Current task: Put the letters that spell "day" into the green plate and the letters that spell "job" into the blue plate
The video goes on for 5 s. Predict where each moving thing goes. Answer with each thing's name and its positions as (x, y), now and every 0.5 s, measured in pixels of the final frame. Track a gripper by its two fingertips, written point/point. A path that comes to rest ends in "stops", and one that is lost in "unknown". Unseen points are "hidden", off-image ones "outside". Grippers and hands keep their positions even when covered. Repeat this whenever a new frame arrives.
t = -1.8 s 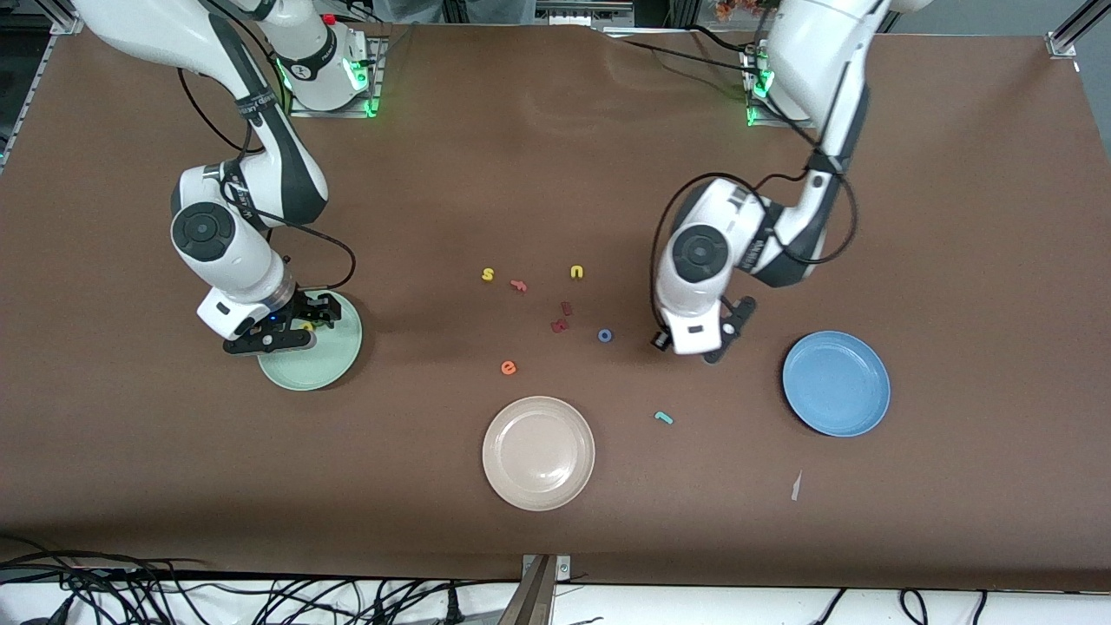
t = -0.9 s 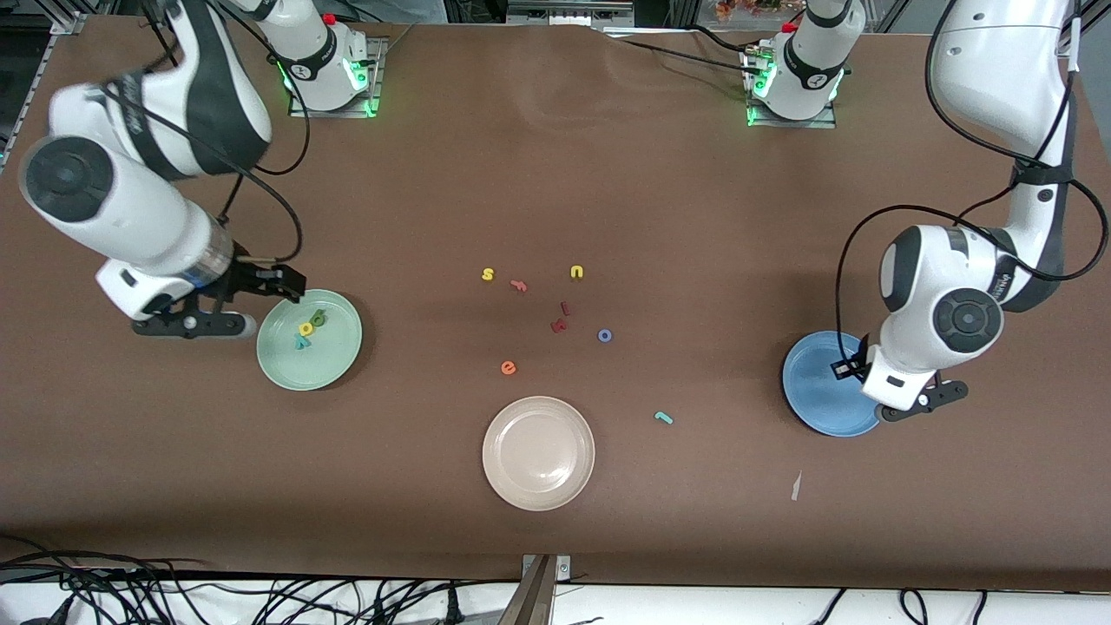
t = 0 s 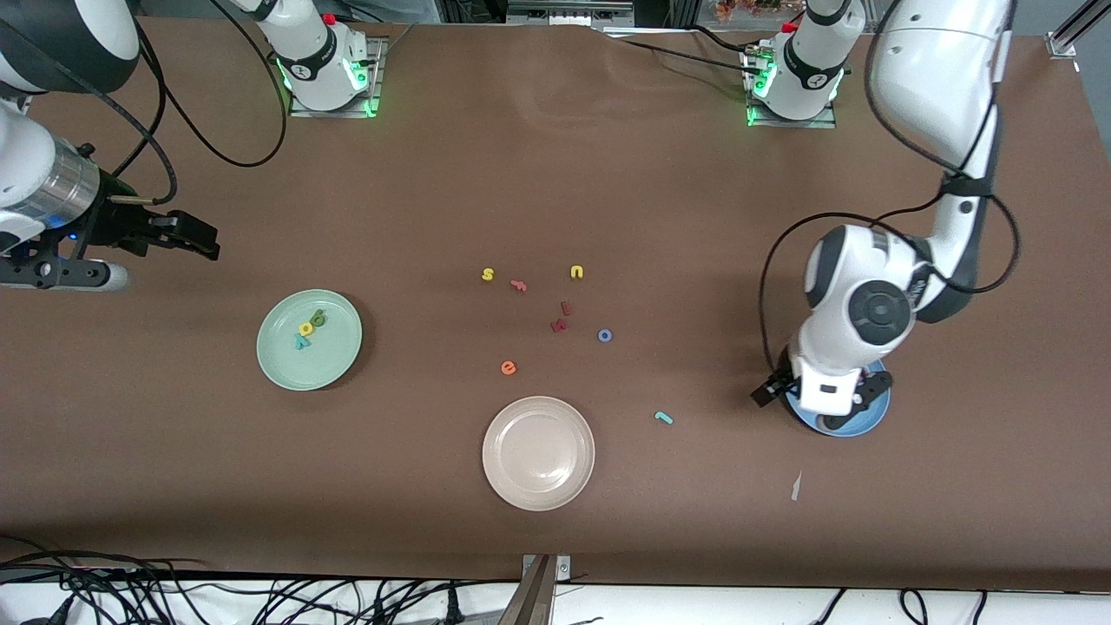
robot's left gripper: (764, 395)/(802, 365) (706, 423)/(732, 384) (669, 427)/(691, 386) (662, 441)/(680, 399) (660, 445)/(677, 404) (652, 436)/(666, 402) (654, 430)/(663, 409) (658, 425)/(660, 418) (677, 411)/(680, 404) (743, 376)/(749, 370) (796, 372)/(803, 368)
robot's right gripper: (149, 250)/(214, 254) (124, 243)/(190, 248) (125, 243)/(190, 247) (128, 244)/(195, 245) (132, 243)/(199, 239) (136, 243)/(202, 239) (137, 244)/(203, 239) stops

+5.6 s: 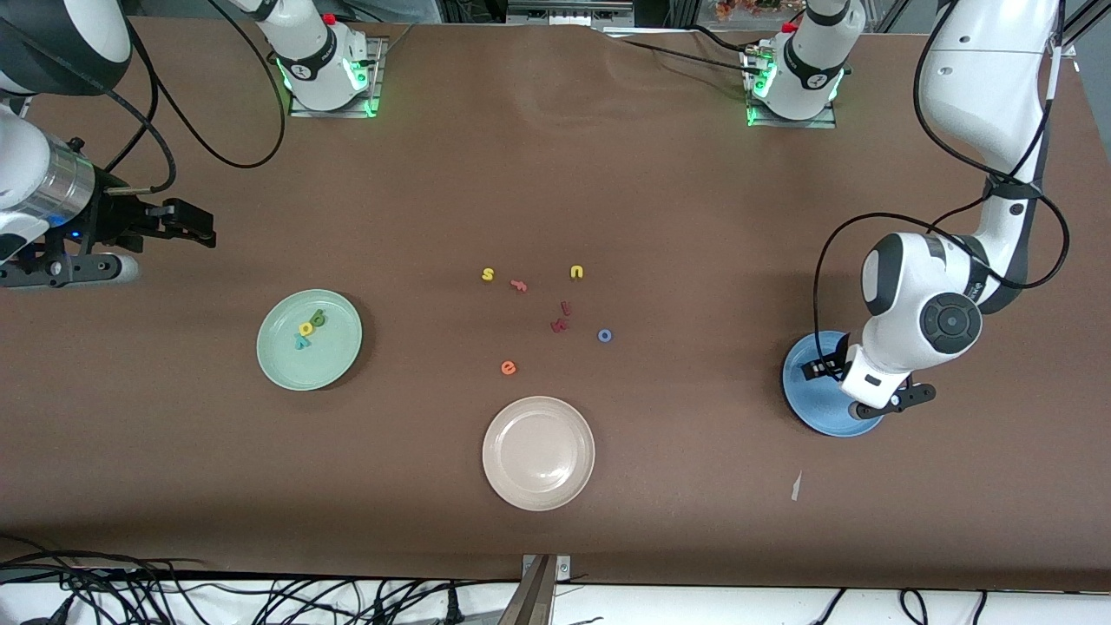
robot's left gripper: (811, 372)/(843, 363) (703, 367)/(740, 338) (619, 348)/(648, 316) (597, 352)/(625, 320) (596, 348)/(619, 322) (595, 343)/(612, 324) (598, 339)/(610, 325) (601, 337)/(609, 328) (659, 345)/(668, 335) (768, 354)/(781, 347) (850, 362)/(868, 355)

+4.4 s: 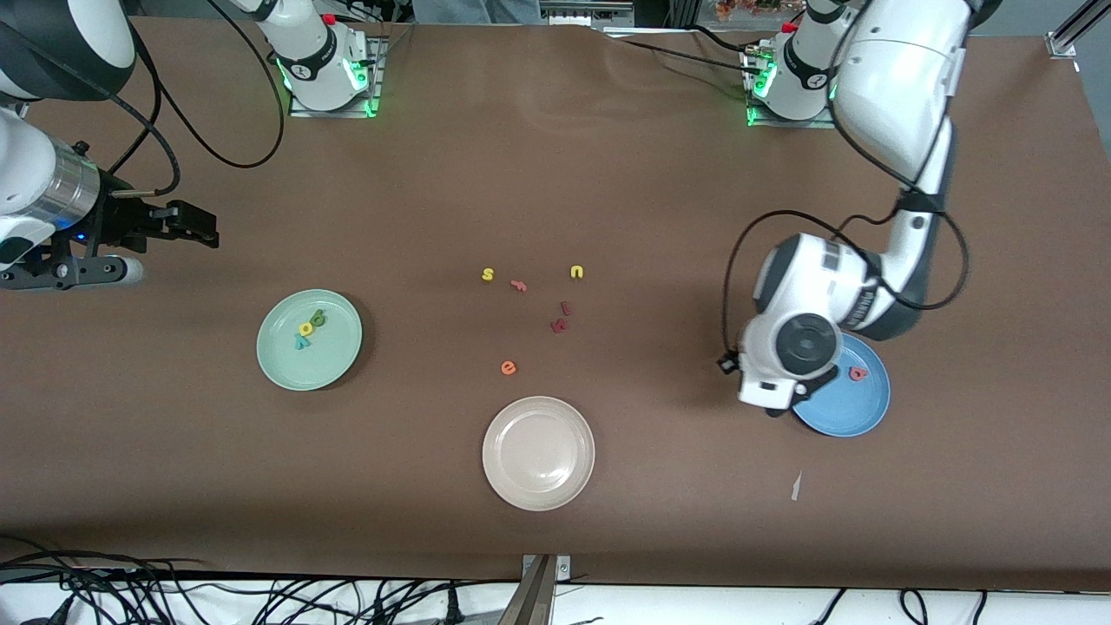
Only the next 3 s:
robot's left gripper: (738, 348)/(750, 340) (838, 362)/(854, 356) (865, 369)/(905, 353) (924, 344)/(977, 328) (996, 266)/(1058, 257) (974, 219)/(1037, 217) (973, 216)/(1041, 214)

